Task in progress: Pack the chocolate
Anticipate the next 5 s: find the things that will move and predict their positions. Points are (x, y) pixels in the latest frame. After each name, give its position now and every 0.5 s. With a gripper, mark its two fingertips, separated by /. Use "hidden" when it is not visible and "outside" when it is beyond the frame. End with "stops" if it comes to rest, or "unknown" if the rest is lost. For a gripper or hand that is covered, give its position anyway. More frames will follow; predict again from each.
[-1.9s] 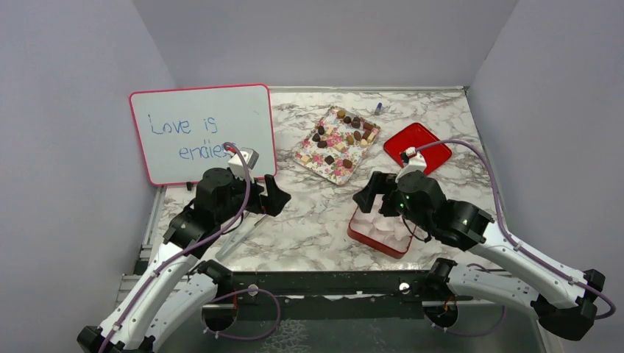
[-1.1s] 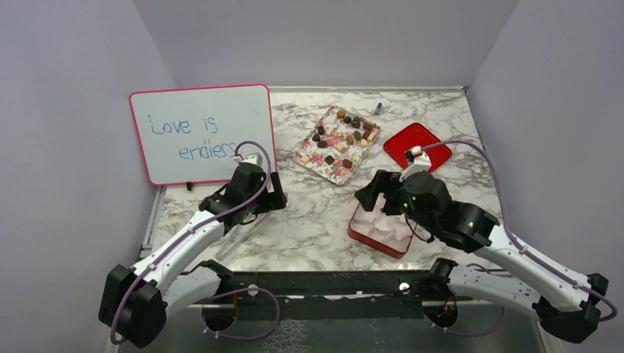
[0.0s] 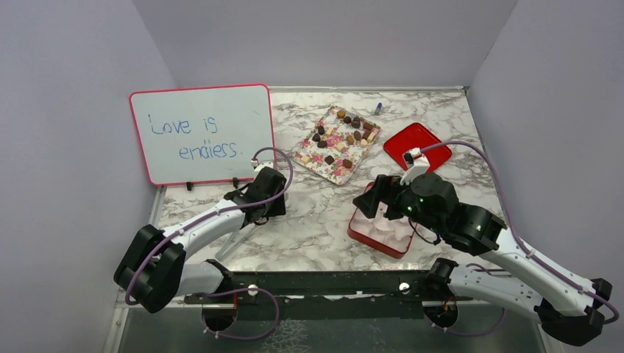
metal tongs: (248, 232) (262, 236) (290, 236) (298, 233) (302, 231) (302, 231) (302, 231) (304, 231) (307, 225) (308, 212) (314, 196)
robot's left gripper: (268, 208)/(282, 207) (286, 209)/(289, 210) (312, 206)/(312, 206) (318, 202)/(327, 205) (296, 207)/(324, 214) (290, 220)/(312, 227) (296, 230)/(314, 236) (298, 231)/(313, 235) (301, 228)/(314, 232) (303, 216)/(315, 221) (306, 200)/(317, 205)
robot's right gripper: (356, 200)/(381, 197) (358, 198)/(382, 196) (359, 198)/(383, 196) (363, 198)/(387, 196) (368, 197)/(390, 195) (367, 197)/(389, 195) (363, 198)/(387, 196) (363, 198)/(386, 197) (362, 199)/(386, 199) (349, 207)/(373, 208) (355, 202)/(379, 202)

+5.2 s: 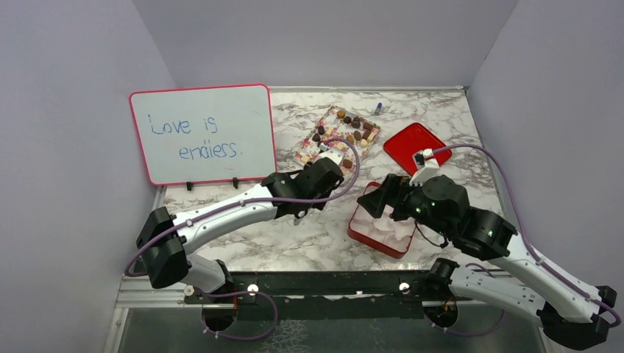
metal tongs: (320, 189) (329, 181) (332, 181) (333, 182) (334, 184) (335, 186) (344, 201) (346, 205) (346, 204) (346, 203) (346, 198)
brown oval chocolate: (347, 164) (347, 164) hidden hidden hidden (360, 167) (373, 185) (371, 192) (371, 191) (371, 189) (369, 197)
robot's left gripper: (311, 190)/(321, 195) (323, 182)/(333, 187) (325, 182)/(335, 187) (328, 181)/(336, 184) (328, 180)/(336, 184) (333, 187)/(341, 191) (342, 203)/(350, 207) (343, 206)/(350, 211) (345, 204)/(352, 209) (344, 202)/(353, 207) (347, 198)/(356, 204)
robot's right gripper: (360, 198)/(383, 198) (373, 195)/(395, 195) (375, 197)/(397, 197) (375, 198)/(397, 198) (373, 203)/(395, 203) (375, 201)/(399, 202) (382, 200)/(405, 201) stops

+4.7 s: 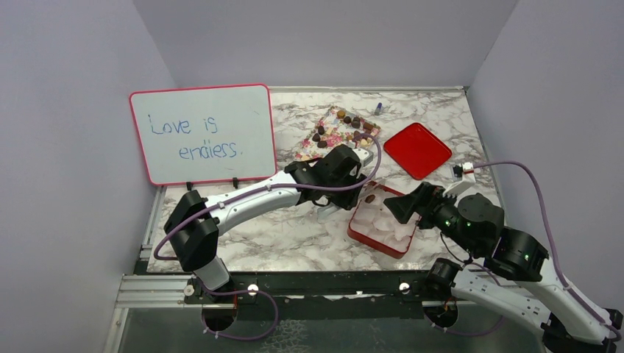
metal tongs: (348, 200) (345, 196) (324, 176) (316, 169) (316, 171) (316, 172) (317, 171) (318, 172) (319, 172) (326, 173) (340, 184)
dark square chocolate: hidden hidden hidden hidden hidden hidden hidden hidden hidden (351, 159) (363, 169)
robot's left gripper: (347, 198)/(356, 204) (344, 194)/(353, 200) (322, 176)/(332, 180) (309, 167)/(319, 172) (308, 169)/(318, 174) (310, 170)/(320, 175) (315, 169)/(326, 174) (317, 172)/(325, 176) (317, 172)/(324, 175) (321, 173)/(328, 176) (340, 194)/(347, 198)

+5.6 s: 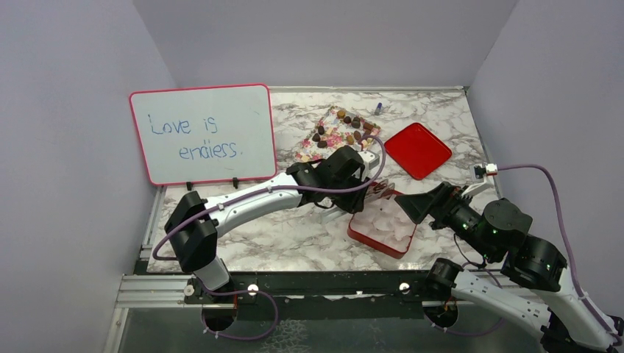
metal tongs: (358, 202) (361, 209) (362, 210) (360, 206) (341, 187) (315, 167) (298, 162) (298, 166) stops
dark square chocolate: (386, 187) (388, 201) (388, 209) stops
robot's left gripper: (356, 204)/(362, 209) (359, 210)/(365, 214) (361, 210)/(369, 215) (360, 206)/(368, 212) (348, 189)/(357, 195) (311, 170)/(321, 173) (293, 165)/(303, 169) (292, 169)/(302, 172) (291, 169)/(300, 172) (295, 172)/(303, 175) (296, 173)/(304, 176)

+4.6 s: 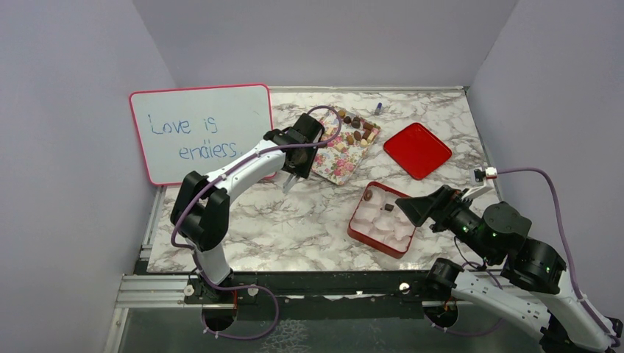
metal tongs: (298, 170) (298, 170) (298, 169) (298, 168) (319, 181) (344, 198) (364, 213) (371, 218) (374, 217) (365, 205) (335, 176)
white chocolate piece: hidden hidden hidden hidden hidden hidden (396, 202) (402, 210) (405, 212) hidden (410, 216)
robot's left gripper: (296, 172)/(304, 175) (296, 173)/(305, 176) (294, 176)/(303, 179) (297, 176)/(305, 178) (308, 173)/(315, 175) (337, 194)/(344, 197) (361, 214)/(367, 218) (369, 219)/(375, 223) (372, 218)/(381, 223) (370, 212)/(378, 218) (347, 185)/(356, 189)

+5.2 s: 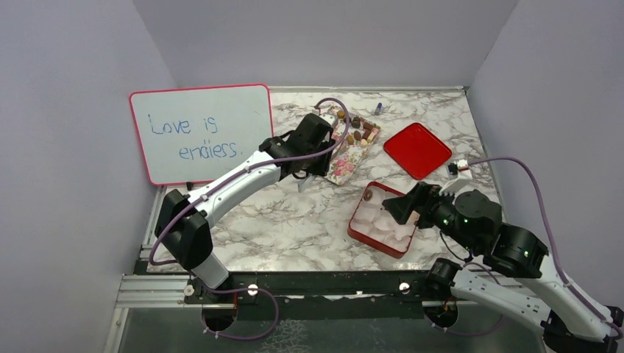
metal tongs: (321, 162) (329, 147) (326, 151) (326, 152) (326, 154) (326, 157) (325, 156) (327, 159) (343, 188) (362, 213) (371, 223)
white chocolate piece: (339, 146) (339, 146) (339, 146) hidden hidden hidden hidden (348, 145) (374, 177) (396, 207) (405, 220)
robot's left gripper: (319, 166)/(328, 169) (323, 146)/(331, 150) (318, 153)/(327, 158) (319, 154)/(328, 158) (319, 156)/(328, 160) (319, 159)/(327, 164) (319, 158)/(327, 162) (322, 163)/(330, 167) (341, 189)/(347, 193) (363, 219)/(368, 225) (367, 228)/(373, 233)
robot's right gripper: (385, 201)/(408, 201) (366, 208)/(392, 205) (369, 207)/(395, 204) (372, 207)/(398, 204) (373, 206)/(398, 203) (375, 205)/(400, 202) (377, 204)/(403, 201) (383, 201)/(408, 199) (397, 195)/(422, 194) (401, 191)/(426, 191) (403, 191)/(428, 191)

